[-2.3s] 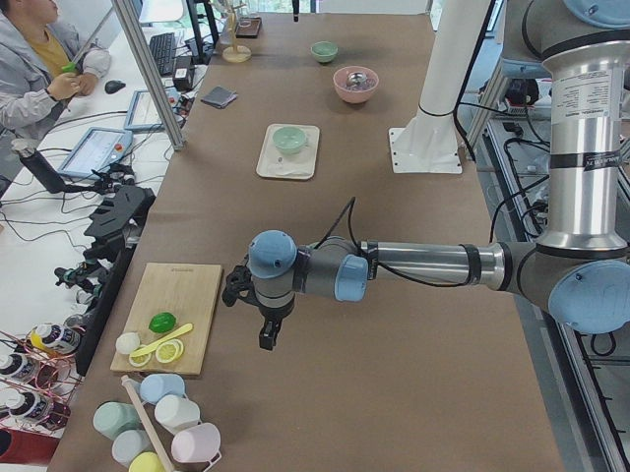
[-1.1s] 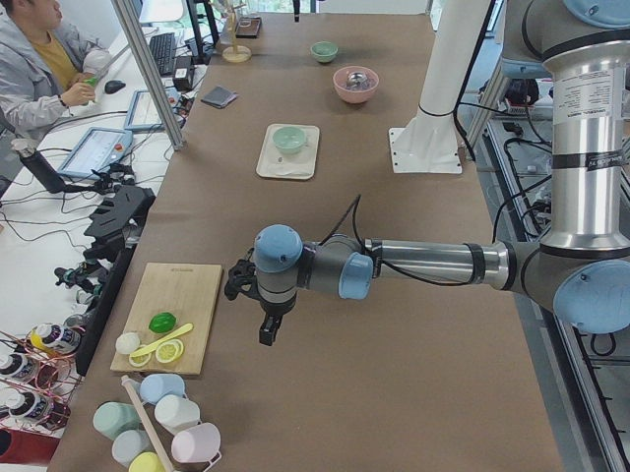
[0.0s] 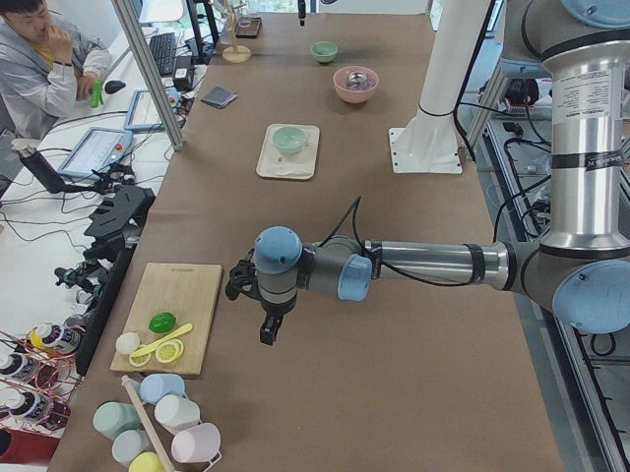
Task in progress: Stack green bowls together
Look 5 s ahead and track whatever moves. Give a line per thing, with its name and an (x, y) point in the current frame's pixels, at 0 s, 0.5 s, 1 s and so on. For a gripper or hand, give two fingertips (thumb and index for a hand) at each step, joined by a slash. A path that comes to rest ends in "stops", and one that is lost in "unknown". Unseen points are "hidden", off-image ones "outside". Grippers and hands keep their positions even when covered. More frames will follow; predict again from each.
green bowl: (324, 52) (324, 52) (324, 52) (318, 53) (312, 53) (302, 67) (290, 86) (284, 104) (286, 117) (287, 126) (288, 135)
green bowl: hidden hidden hidden hidden (322, 265) (322, 265) (322, 265) (322, 265) (321, 263) (320, 253) (318, 244)
hand on the left: (49, 32)/(49, 25) (58, 36)/(63, 34) (67, 39)/(78, 44) (82, 57)/(94, 62) (97, 75)/(110, 80) (96, 83)/(107, 88) (88, 87)/(97, 92) (84, 90)/(91, 95) (85, 90)/(92, 95) (87, 88)/(94, 93) (89, 86)/(95, 91)
hand on the right: (81, 84)/(84, 96) (80, 84)/(83, 96) (80, 84)/(82, 96) (72, 80)/(74, 90) (65, 77)/(67, 84) outside outside outside outside outside outside
robot's left gripper: (272, 337)/(285, 305) (270, 335)/(283, 302) (265, 328)/(278, 296) (261, 319)/(274, 287) (262, 308)/(272, 276) (276, 275)/(280, 246) (297, 280)/(300, 254) (309, 286)/(316, 262) (313, 285)/(317, 269) (318, 272)/(318, 271) (316, 262)/(316, 261)
robot's right gripper: (303, 29)/(302, 22) (315, 42)/(313, 35) (320, 50)/(318, 42) (320, 52)/(319, 49) (316, 51)/(316, 51) (294, 58)/(294, 58) (288, 85)/(289, 85) (292, 102)/(292, 102) (292, 113)/(293, 113) (292, 123)/(292, 122) (293, 128)/(293, 128)

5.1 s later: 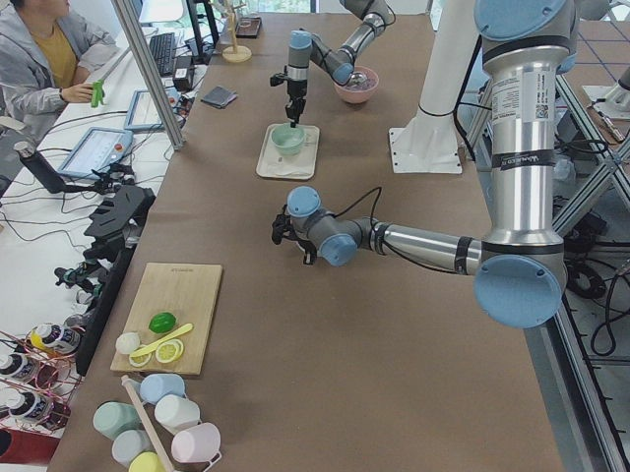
green bowl: (318, 241) (307, 194) (296, 147) (289, 123) (289, 129) (288, 134) hidden hidden hidden (288, 134) (288, 134)
hand on the right: outside outside outside outside outside (69, 63)/(72, 73) (115, 48)/(124, 52) (155, 36)/(168, 34) (157, 38)/(170, 36) stops
robot's left gripper: (313, 256)/(313, 255) (298, 195)/(298, 194) (296, 141)/(295, 140) (293, 133)/(293, 132) (290, 137)/(290, 137) (291, 140)/(291, 139) (286, 151)/(285, 133) (279, 190)/(281, 167) (285, 265)/(296, 240) (291, 321)/(306, 292) (296, 358)/(310, 326)
robot's right gripper: (292, 128)/(294, 128) (288, 108)/(297, 104) (286, 79)/(295, 75) (291, 66)/(296, 60) (293, 62)/(298, 55) (294, 62)/(298, 55) (293, 61)/(297, 54) (295, 47)/(298, 40) (301, 33)/(302, 27) (304, 29)/(304, 22) (300, 20)/(300, 13)

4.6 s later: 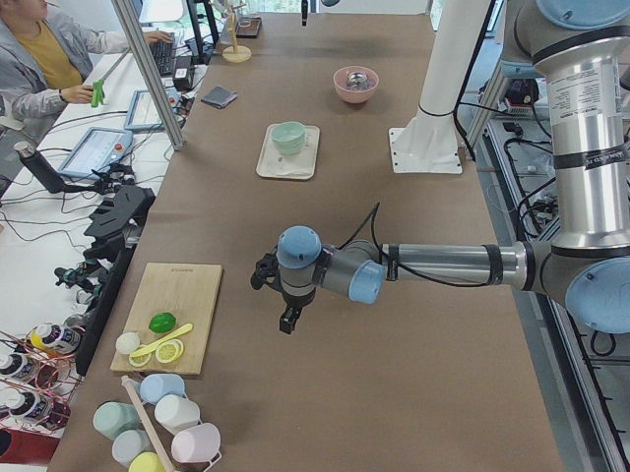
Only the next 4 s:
hand on the right: (159, 40)/(172, 39) (159, 40)/(172, 39) (159, 40)/(172, 39) (159, 40)/(172, 39) (159, 40)/(172, 40) (159, 40)/(171, 40) (159, 40)/(171, 40) (145, 34)/(157, 34) (115, 18)/(124, 19)
robot's left gripper: (291, 328)/(306, 299) (297, 360)/(310, 328) (299, 363)/(309, 329) (302, 359)/(309, 324) (301, 357)/(308, 322) (302, 358)/(309, 323) stops
robot's right gripper: (304, 28)/(304, 21) (299, 18)/(299, 11) (297, 13)/(297, 6) stops

